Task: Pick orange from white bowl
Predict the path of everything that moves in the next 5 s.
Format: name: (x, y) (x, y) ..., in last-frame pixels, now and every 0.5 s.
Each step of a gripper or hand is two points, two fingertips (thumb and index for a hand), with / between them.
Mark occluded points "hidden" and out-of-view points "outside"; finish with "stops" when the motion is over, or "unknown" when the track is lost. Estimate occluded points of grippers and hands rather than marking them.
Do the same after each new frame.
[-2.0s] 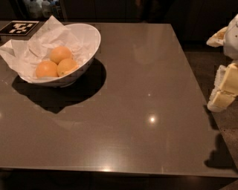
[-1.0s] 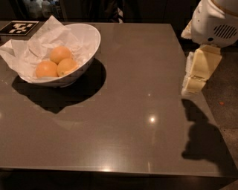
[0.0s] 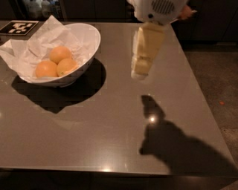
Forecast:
robot gripper: (137, 77)/(136, 17) (119, 71)/(119, 12) (97, 65)/(99, 7) (77, 58)/(81, 5) (64, 56)/(69, 6) (61, 56)/(67, 9) (58, 56)/(66, 11) (55, 58)/(70, 20) (53, 59)/(69, 28) (52, 62)/(67, 35) (54, 65)/(69, 42)
human hand: (178, 19)/(183, 20) (208, 45)/(216, 54) outside outside outside outside outside outside outside outside outside

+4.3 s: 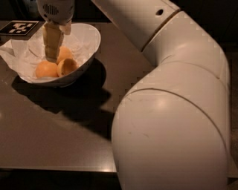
orange: (68, 68) (68, 68) (68, 68) (68, 68) (68, 68) (68, 68) (68, 69) (68, 69) (67, 69) (66, 67) (65, 63)
robot gripper: (51, 61)/(67, 33) (53, 64)/(68, 40) (55, 67)/(70, 46) (56, 71)/(71, 53) (58, 75)/(73, 58) (59, 76)/(73, 60) (61, 78)/(73, 62) (62, 78)/(73, 64) (61, 78)/(72, 63) (59, 75)/(71, 61) (58, 71)/(70, 56)

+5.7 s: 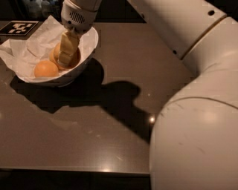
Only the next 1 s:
orange: (67, 55) (78, 55) (93, 59)
robot gripper: (62, 65)/(72, 49) (75, 68)/(81, 47) (90, 73)/(94, 48)

